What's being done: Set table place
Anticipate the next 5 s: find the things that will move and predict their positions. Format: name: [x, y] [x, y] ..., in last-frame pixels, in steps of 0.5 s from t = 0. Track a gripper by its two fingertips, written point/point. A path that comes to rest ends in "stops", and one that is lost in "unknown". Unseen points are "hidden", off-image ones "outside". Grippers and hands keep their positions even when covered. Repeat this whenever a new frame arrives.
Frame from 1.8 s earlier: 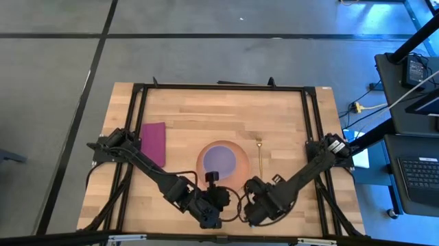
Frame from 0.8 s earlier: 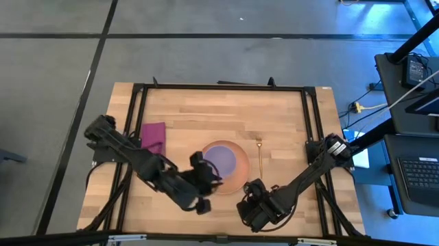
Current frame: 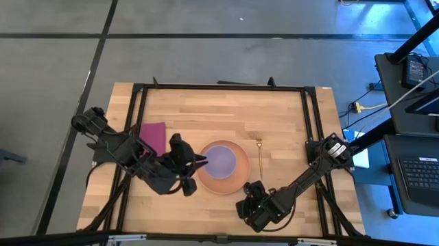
spoon with teal handle: hidden hidden hidden hidden hidden hidden hidden hidden [235, 163] [230, 164] [223, 162]
robot's left gripper: [207, 158]/[208, 162] [204, 156]/[206, 159] [205, 154]/[206, 157] [205, 154]/[206, 157] [205, 154]/[206, 157] [204, 153]/[205, 156] [203, 159]/[204, 162] [201, 162]/[201, 165] [199, 159]/[200, 162] [188, 143]/[188, 146] [184, 141]/[185, 144]
robot's right gripper: [246, 201]/[250, 200] [245, 201]/[249, 199] [244, 199]/[248, 198] [247, 200]/[251, 198] [248, 201]/[252, 200] [258, 196]/[259, 196] [253, 189]/[254, 189] [245, 168]/[245, 168] [231, 163]/[231, 163] [231, 164]/[231, 164] [221, 162]/[221, 162]

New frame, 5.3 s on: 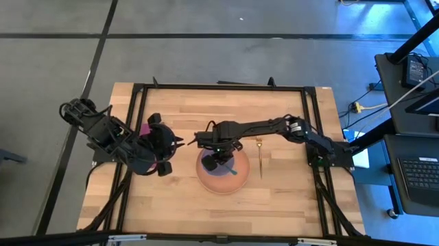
purple bowl: [217, 159] [217, 159] [217, 159] [217, 159] [218, 160] [218, 163] [219, 165] [221, 166] stops
robot's left gripper: [184, 140]/[184, 144] [180, 144]/[181, 147] [179, 146]/[180, 150] [179, 147]/[180, 151] [178, 150]/[179, 153] [177, 153]/[177, 157] [177, 153]/[177, 157] [177, 153]/[177, 157] [177, 153]/[177, 157] [176, 151]/[177, 155] [157, 145]/[157, 148]
robot's right gripper: [221, 166]/[222, 165] [221, 168]/[222, 167] [218, 168]/[220, 167] [220, 165]/[221, 164] [222, 173]/[222, 173] [227, 179]/[227, 179] [229, 173]/[229, 173] [234, 171]/[234, 171] [238, 171]/[239, 171] [224, 166]/[224, 166] [249, 167]/[249, 167]

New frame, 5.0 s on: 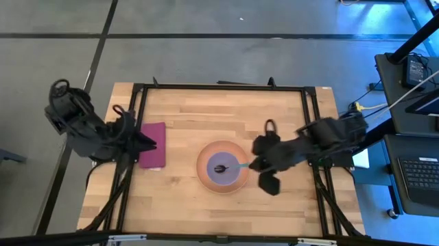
robot's left gripper: [157, 145]/[157, 148] [157, 115]/[158, 118] [143, 104]/[144, 107] [158, 158]/[156, 161] [173, 162]/[172, 165] [180, 145]/[179, 148] [182, 133]/[182, 136] [183, 133]/[183, 135] [182, 134]/[182, 136] stops
robot's right gripper: [249, 167]/[249, 167] [257, 148]/[257, 148] [278, 153]/[278, 153] [272, 167]/[272, 167] [267, 176]/[267, 175] [274, 151]/[274, 151] [271, 144]/[271, 144] stops

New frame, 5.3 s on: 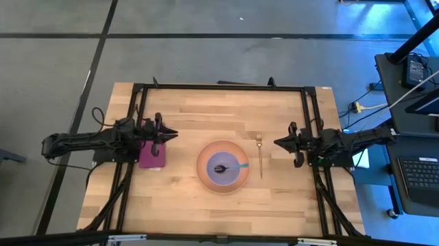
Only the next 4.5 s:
robot's left gripper: [178, 133]/[178, 136] [171, 129]/[170, 131] [169, 128]/[169, 130] [173, 131]/[173, 133] stops

